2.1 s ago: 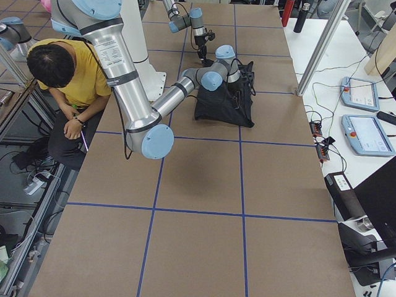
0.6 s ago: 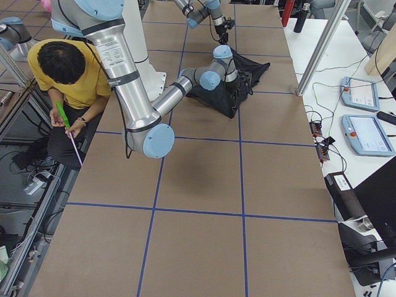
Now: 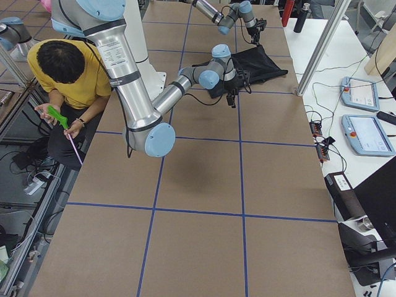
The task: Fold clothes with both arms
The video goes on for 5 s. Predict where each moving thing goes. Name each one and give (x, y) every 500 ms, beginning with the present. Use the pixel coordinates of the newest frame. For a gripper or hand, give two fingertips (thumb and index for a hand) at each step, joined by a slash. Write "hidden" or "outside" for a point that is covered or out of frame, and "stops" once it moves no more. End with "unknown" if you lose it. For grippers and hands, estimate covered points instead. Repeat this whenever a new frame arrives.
black garment: (241, 71) (243, 71) (245, 71) (246, 71) (246, 71) (246, 71) (246, 71) (246, 71) (244, 71) (235, 77) (231, 79)
green-handled reacher tool: (74, 147) (73, 149) (72, 151) (72, 153) stops
human hand on the left: (48, 111)/(54, 120) (47, 109)/(51, 118) (46, 107)/(47, 115) (47, 110)/(48, 118) (50, 119)/(53, 126) (48, 119)/(51, 126) (45, 119)/(48, 126) stops
robot's left gripper: (258, 48)/(258, 48) (266, 45)/(265, 46) (260, 40)/(256, 45) (259, 38)/(254, 45) stops
robot's right gripper: (236, 96)/(234, 107) (234, 94)/(232, 106) (240, 83)/(237, 94) (243, 76)/(238, 86) (240, 79)/(236, 89) (239, 80)/(236, 88) (237, 82)/(234, 89) (237, 84)/(237, 85) (233, 84)/(233, 85) (218, 89)/(218, 89) (216, 88)/(216, 89)

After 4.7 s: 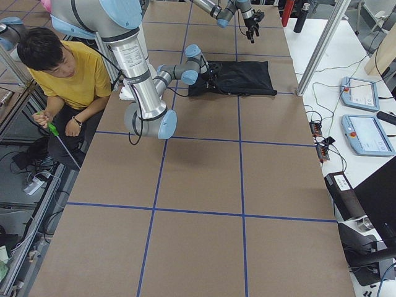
robot's right gripper: (216, 88)/(216, 89) (218, 86)/(217, 90) (231, 77)/(228, 86) (242, 79)/(239, 87) (241, 83)/(239, 90) (239, 83)/(239, 86) (239, 83)/(238, 84) (238, 82)/(238, 85) (238, 84)/(238, 86) stops

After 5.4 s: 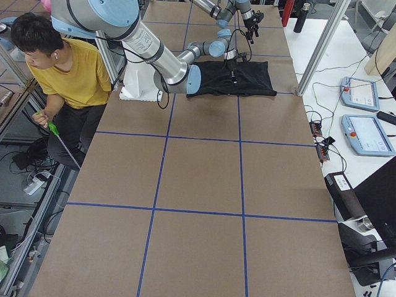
human hand on the left: (43, 115)/(46, 123) (40, 114)/(43, 121) (39, 116)/(42, 123) (38, 118)/(41, 125) (37, 118)/(40, 124) (39, 118)/(42, 124) (39, 118)/(42, 124) (38, 118)/(41, 124) (38, 118)/(41, 124) (39, 118)/(42, 124) (53, 111)/(51, 117)
human hand on the right: outside outside outside outside outside outside outside (61, 126)/(63, 131) (60, 127)/(62, 132) (57, 129)/(60, 134) (55, 118)/(59, 126)
robot's left gripper: (256, 38)/(252, 45) (257, 38)/(252, 45) (257, 38)/(252, 45) (256, 38)/(252, 45) (256, 38)/(251, 45) (256, 38)/(251, 45) (256, 38)/(251, 45) (256, 39)/(251, 45) (255, 39)/(251, 45) (254, 38)/(251, 44) (241, 44)/(239, 48)
robot's right gripper: (236, 86)/(236, 87) (236, 85)/(236, 85) (236, 90)/(236, 90) (235, 95)/(235, 95) (234, 85)/(234, 90) (222, 82)/(221, 87) (216, 86)/(215, 90) (216, 89)/(215, 93) (210, 98)/(210, 103) (211, 90)/(211, 96) (210, 74)/(206, 84)

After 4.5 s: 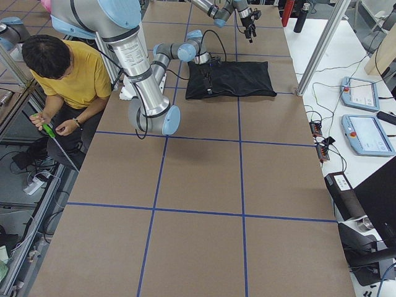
green-handled reacher tool: (68, 157) (73, 154) (71, 155) (73, 158) (76, 161) (63, 167) (60, 169) (61, 170) (63, 170) (69, 171) (71, 170)
human hand on the left: (40, 118)/(42, 124) (54, 111)/(52, 117) (59, 108)/(57, 114) (62, 112)/(61, 119) (66, 117)/(65, 124) (66, 139)/(64, 147) (67, 145)/(65, 154) (68, 145)/(66, 154) (71, 146)/(68, 155) (75, 147)/(72, 156) (76, 148)/(75, 157)
human hand on the right: (56, 129)/(59, 134) (55, 117)/(59, 125) (56, 112)/(61, 121) (61, 114)/(66, 124) (67, 117)/(71, 126) (65, 112)/(68, 121) (66, 112)/(68, 120) (67, 113)/(70, 121) (69, 114)/(72, 122) stops
robot's left gripper: (254, 38)/(250, 44) (239, 45)/(237, 48) (214, 55)/(213, 56) (197, 60)/(197, 61) (193, 63)/(192, 64) stops
robot's right gripper: (211, 88)/(210, 94) (210, 73)/(206, 83) (207, 71)/(202, 83) (206, 72)/(201, 83) (206, 72)/(201, 83) (205, 72)/(200, 83) (202, 71)/(196, 83) (200, 79)/(193, 88) (202, 83)/(195, 92) (203, 84)/(197, 91) (205, 83)/(199, 90)

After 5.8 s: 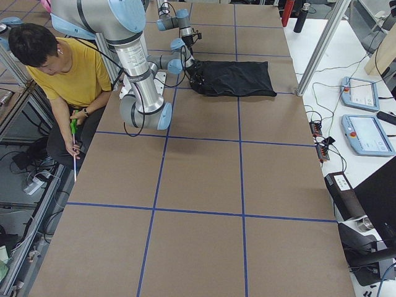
black garment: (232, 79) (219, 79) (205, 80) (202, 82) (202, 83) (206, 84) (209, 85) (212, 86) (215, 87) stops
robot's left gripper: (192, 65)/(192, 65) (190, 61)/(190, 61) (179, 50)/(179, 50) (172, 46)/(172, 46) (184, 52)/(184, 52) (200, 52)/(200, 52) (213, 54)/(213, 54) (222, 62)/(222, 62) (224, 64)/(224, 64) (224, 63)/(225, 65) (231, 50)/(229, 55)
robot's right gripper: (204, 85)/(203, 86) (203, 81)/(202, 82) (178, 76)/(178, 77) (169, 70)/(169, 70) (181, 71)/(180, 72) (193, 74)/(192, 75) (205, 77)/(204, 77) (216, 81)/(215, 82) (223, 84)/(223, 85) (230, 83)/(228, 87) (233, 69)/(228, 79)

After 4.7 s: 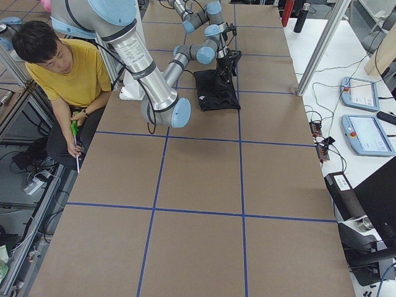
robot's left gripper: (226, 59)/(226, 63) (233, 47)/(230, 53) (233, 46)/(230, 51) (233, 46)/(230, 51) (233, 45)/(229, 50) (233, 45)/(229, 50) (232, 42)/(228, 48) (236, 23)/(231, 30) (235, 5)/(230, 12) outside/(229, 1) outside
robot's right gripper: (234, 77)/(230, 84) (227, 67)/(222, 78) (211, 75)/(208, 81) (213, 83)/(213, 83) (237, 86)/(237, 86) (250, 87)/(250, 87) (250, 83)/(249, 86) (238, 96)/(238, 107) (228, 125)/(231, 139) (209, 163)/(214, 181) (189, 187)/(190, 209)

